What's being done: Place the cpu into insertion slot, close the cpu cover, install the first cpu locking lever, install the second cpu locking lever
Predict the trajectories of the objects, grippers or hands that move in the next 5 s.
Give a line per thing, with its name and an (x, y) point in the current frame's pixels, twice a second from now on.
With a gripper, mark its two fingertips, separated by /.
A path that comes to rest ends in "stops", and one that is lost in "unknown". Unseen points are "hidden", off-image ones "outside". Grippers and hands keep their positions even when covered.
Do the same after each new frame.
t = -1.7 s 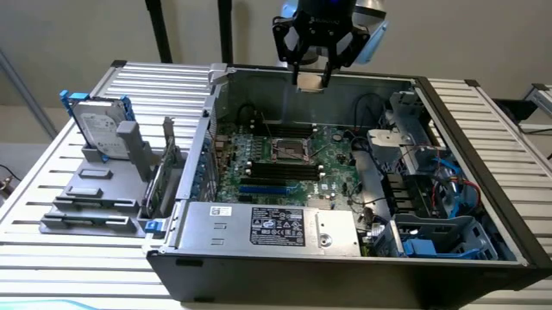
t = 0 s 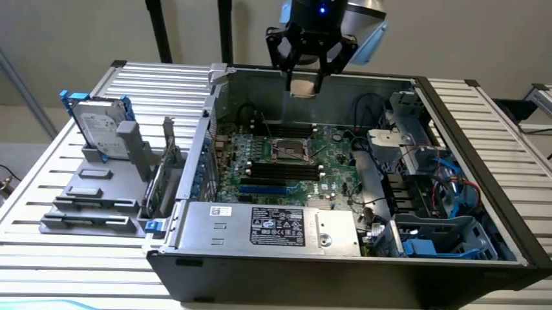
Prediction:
gripper: (313, 91)/(288, 89) (311, 92)/(286, 90) (309, 93)/(285, 91) (309, 95)/(285, 93) (309, 97)/(286, 96) (310, 99)/(287, 96) (310, 100)/(288, 96) (311, 101)/(288, 96) stops

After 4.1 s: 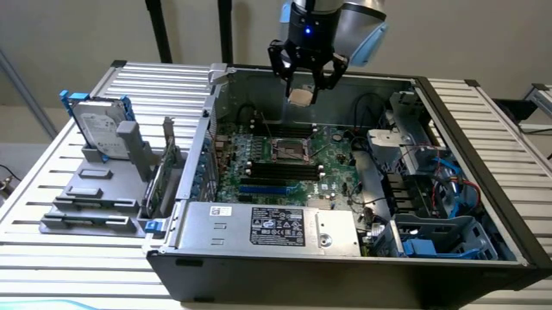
gripper: (311, 103)/(290, 97) (312, 104)/(291, 97) (312, 105)/(292, 97) (312, 106)/(293, 97) (312, 107)/(294, 97) (312, 108)/(295, 98) (312, 110)/(296, 98) (312, 111)/(298, 99) (311, 113)/(299, 100) stops

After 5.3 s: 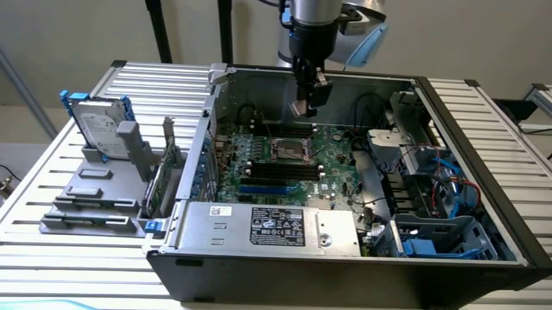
silver CPU chip: (301, 108) (301, 109) (301, 110) (300, 112) (299, 114) (298, 116) (297, 120) (297, 123) (296, 127) (295, 131) (294, 134)
gripper: (310, 117)/(302, 103) (309, 118)/(303, 104) (308, 119)/(304, 106) (307, 121)/(305, 107) (304, 124)/(302, 110) (301, 127)/(299, 113) (299, 130)/(297, 116) (298, 134)/(296, 120) (297, 138)/(296, 124) (296, 142)/(295, 127) (294, 145)/(293, 131)

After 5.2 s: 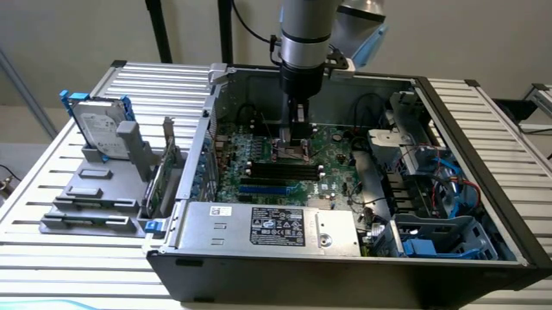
silver CPU chip: (293, 135) (293, 138) (292, 141) (292, 143) (292, 144) stops
gripper: (294, 147)/(293, 132) (294, 150)/(292, 135) (293, 153)/(292, 138) (293, 155)/(291, 140) (292, 155)/(291, 141) (292, 157)/(291, 142) stops

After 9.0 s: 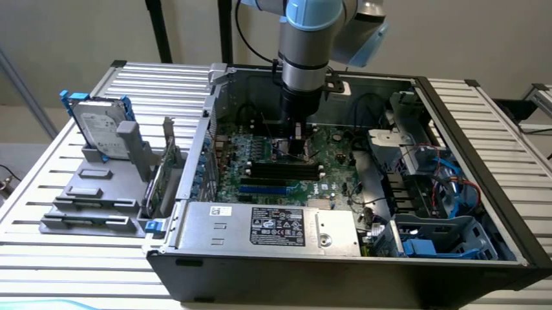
gripper: (292, 161)/(291, 146) (291, 161)/(291, 146) (291, 161)/(291, 147) (291, 162)/(291, 146) (292, 161)/(291, 144) (292, 157)/(292, 140) (289, 153)/(289, 142) (281, 150)/(281, 145) (273, 147)/(273, 147) stops

